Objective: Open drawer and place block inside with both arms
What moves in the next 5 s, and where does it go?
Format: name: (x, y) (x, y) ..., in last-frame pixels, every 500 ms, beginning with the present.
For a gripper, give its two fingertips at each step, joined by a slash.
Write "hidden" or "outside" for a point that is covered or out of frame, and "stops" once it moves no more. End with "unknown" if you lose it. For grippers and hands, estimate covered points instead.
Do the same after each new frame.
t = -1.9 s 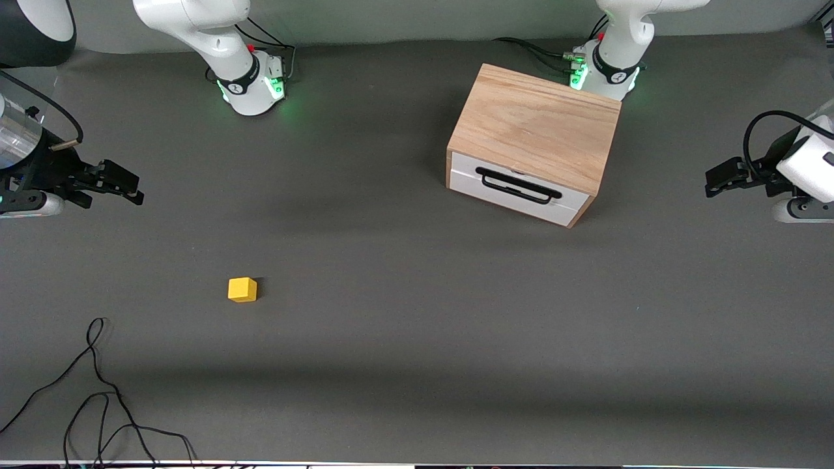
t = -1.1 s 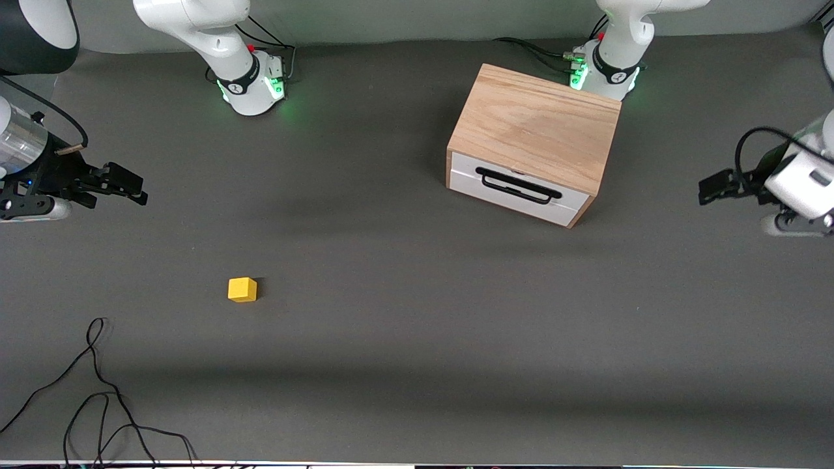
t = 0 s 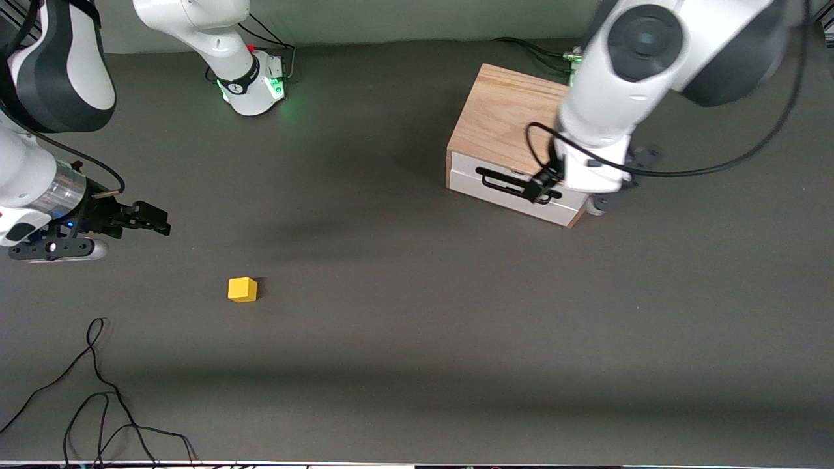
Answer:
white-fronted wooden drawer with black handle: (526, 163) (526, 163) (526, 163) (526, 163) (526, 163) (526, 163) (526, 163) (526, 163) (526, 164) (524, 169) (519, 181)
robot's left gripper: (536, 195)/(571, 163) (510, 191)/(542, 159) (503, 186)/(528, 155) (508, 197)/(529, 165) (508, 207)/(521, 171) (500, 214)/(511, 178) (508, 217)/(520, 182) (507, 223)/(520, 188) (507, 225)/(519, 195) (505, 235)/(518, 202) (499, 255)/(513, 220)
robot's right gripper: (123, 234)/(167, 231) (138, 244)/(182, 241) (165, 270)/(205, 267) (180, 286)/(219, 282) (202, 305)/(240, 299) (210, 306)/(246, 300) (213, 299)/(248, 294) (217, 295)/(251, 291) stops

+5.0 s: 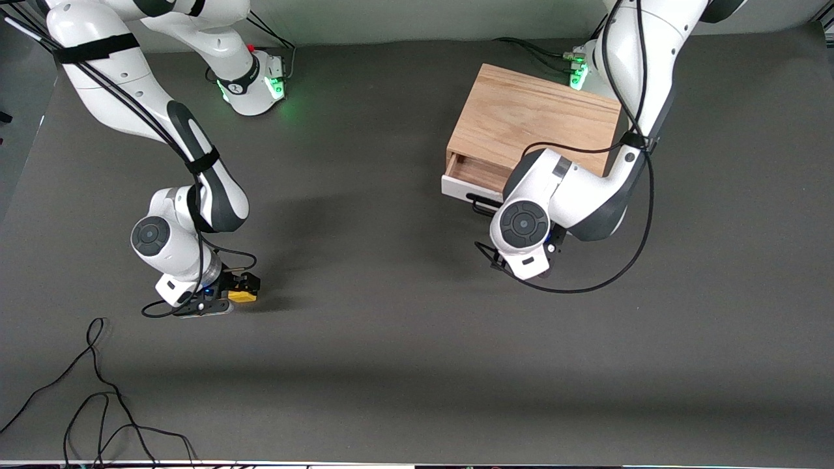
yellow block: (242, 289) (242, 289) (242, 289) (241, 289) (240, 289) (238, 289) (232, 290) (226, 290) (278, 263) (369, 223) (468, 199)
white-fronted wooden drawer with black handle: (519, 181) (517, 186) (515, 192) (513, 196) (511, 200) (509, 204) (507, 209) (505, 214) stops
robot's left gripper: (499, 255)/(513, 220) (495, 273)/(509, 237) (492, 286)/(505, 250) (502, 271)/(516, 234) (500, 271)/(514, 236) (491, 288)/(505, 252) (492, 305)/(505, 269) (554, 302)/(578, 263) (667, 250)/(713, 224) (705, 209)/(760, 201) (716, 192)/(772, 189)
robot's right gripper: (221, 296)/(254, 292) (220, 296)/(254, 293) (221, 296)/(253, 293) (223, 296)/(253, 293) (226, 297)/(251, 294) (229, 297)/(249, 295) (229, 298)/(248, 296) (219, 301)/(240, 298) (241, 272)/(265, 274) (364, 220)/(389, 227) (455, 202)/(479, 207)

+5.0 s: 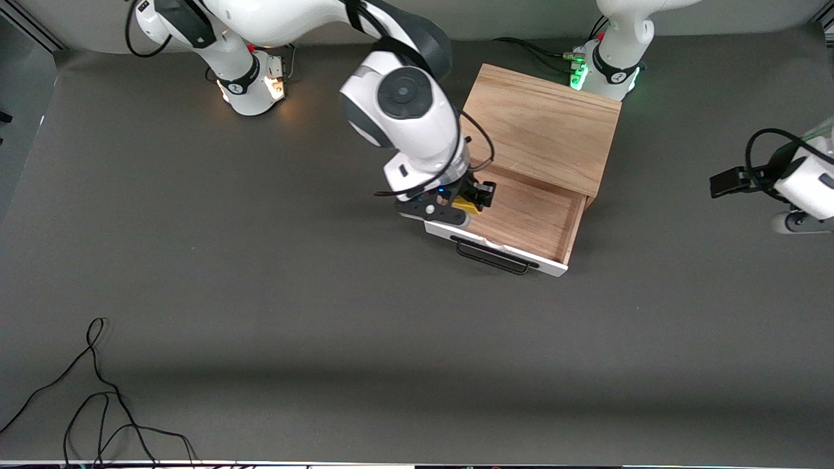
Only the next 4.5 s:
yellow block: (468, 199) (485, 202) (496, 204) stops
robot's right gripper: (455, 202)/(479, 207) (477, 205)/(499, 210) (485, 211)/(505, 217) (488, 207)/(508, 213) (482, 204)/(516, 213) (471, 201)/(509, 212) (377, 225)/(417, 241) (220, 239)/(258, 255) (117, 216)/(156, 224) (112, 211)/(155, 215)

